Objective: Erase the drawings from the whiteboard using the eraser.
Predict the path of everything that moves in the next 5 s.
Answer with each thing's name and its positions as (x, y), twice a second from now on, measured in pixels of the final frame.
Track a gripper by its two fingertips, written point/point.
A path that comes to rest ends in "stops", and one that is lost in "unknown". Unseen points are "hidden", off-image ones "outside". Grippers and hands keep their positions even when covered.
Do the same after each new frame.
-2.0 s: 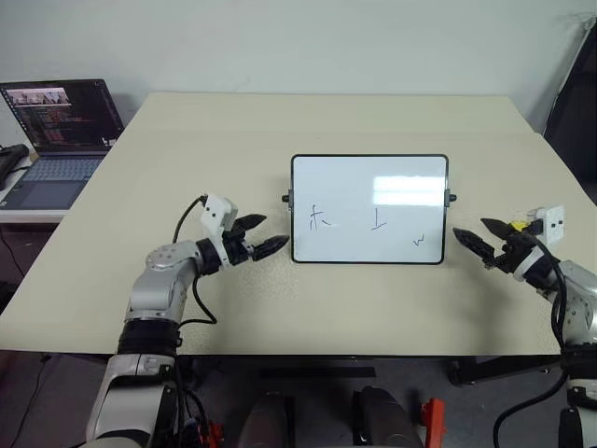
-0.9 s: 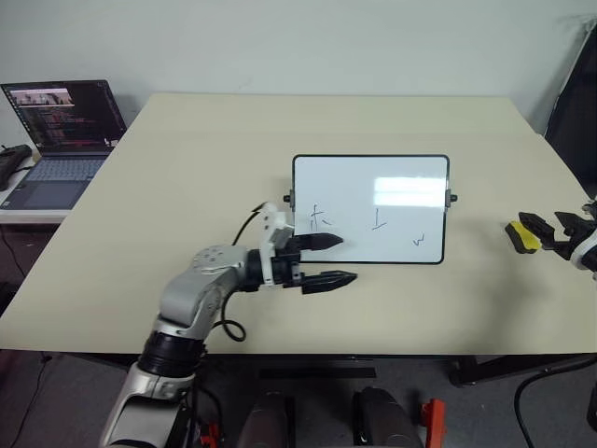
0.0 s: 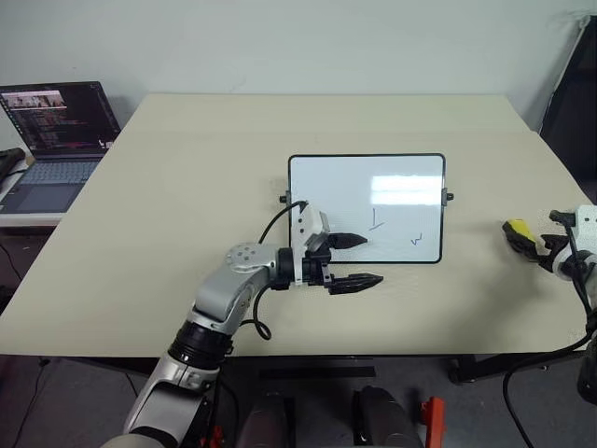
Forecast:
yellow and black eraser: (521, 236) (521, 234) (498, 231) (373, 177) (329, 203) (319, 197) (313, 203) (323, 214) (391, 225) (484, 234) (499, 230)
left gripper: (368, 241)/(384, 278) (367, 241)/(382, 278) (343, 237)/(358, 274) (260, 220)/(279, 253) (254, 217)/(275, 251) (260, 219)/(281, 254) (257, 222)/(277, 258) (256, 216)/(276, 251) (262, 205)/(280, 242) (262, 206)/(278, 243) (258, 207)/(273, 244)
right gripper: (506, 234)/(540, 235) (515, 236)/(529, 231) (492, 232)/(508, 224) (359, 185)/(378, 167) (320, 210)/(329, 194) (313, 204)/(319, 189) (311, 211)/(313, 196) (318, 222)/(323, 207) (379, 231)/(392, 217) (471, 240)/(489, 227) (487, 236)/(506, 223)

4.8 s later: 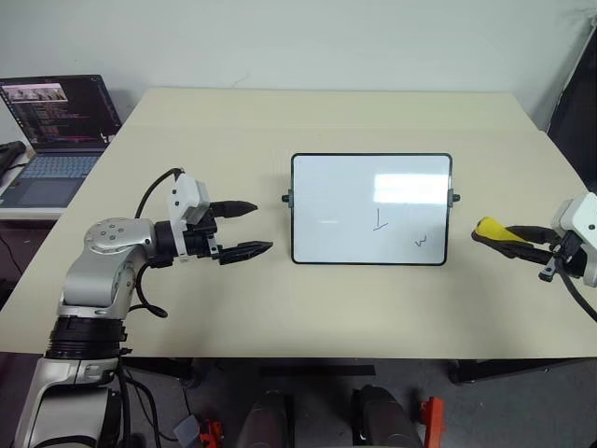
yellow and black eraser: (497, 234) (502, 223) (494, 207) (414, 196) (376, 224) (385, 213) (447, 199) (505, 232) (505, 230) (493, 227) (460, 224)
right gripper: (485, 241)/(504, 228) (490, 229)/(509, 216) (482, 214)/(501, 200) (403, 203)/(418, 189) (370, 231)/(378, 217) (378, 219)/(389, 207) (436, 205)/(453, 191) (494, 239)/(514, 229) (494, 236)/(514, 226) (483, 232)/(501, 222) (451, 229)/(468, 220)

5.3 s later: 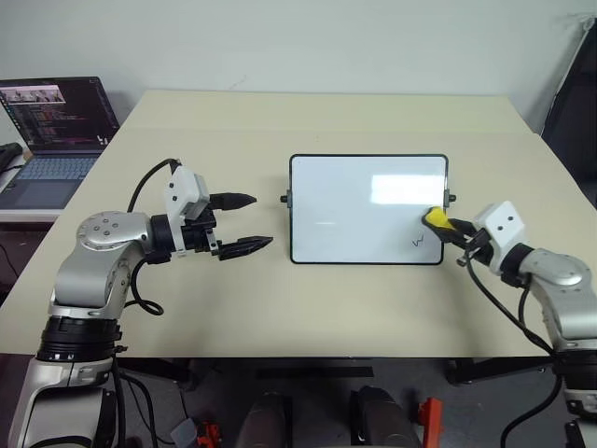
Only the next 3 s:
yellow and black eraser: (440, 223) (422, 237) (410, 252) (435, 242) (532, 230) (519, 237) (519, 238)
left gripper: (257, 200)/(274, 238) (259, 199)/(276, 238) (262, 199)/(278, 238) (280, 204)/(294, 245) (342, 227)/(350, 273) (327, 219)/(339, 263) (265, 182)/(290, 216)
right gripper: (432, 228)/(448, 219) (414, 242)/(428, 233) (402, 258)/(415, 247) (429, 248)/(443, 239) (527, 234)/(542, 228) (509, 228)/(530, 222) (490, 191)/(529, 186)

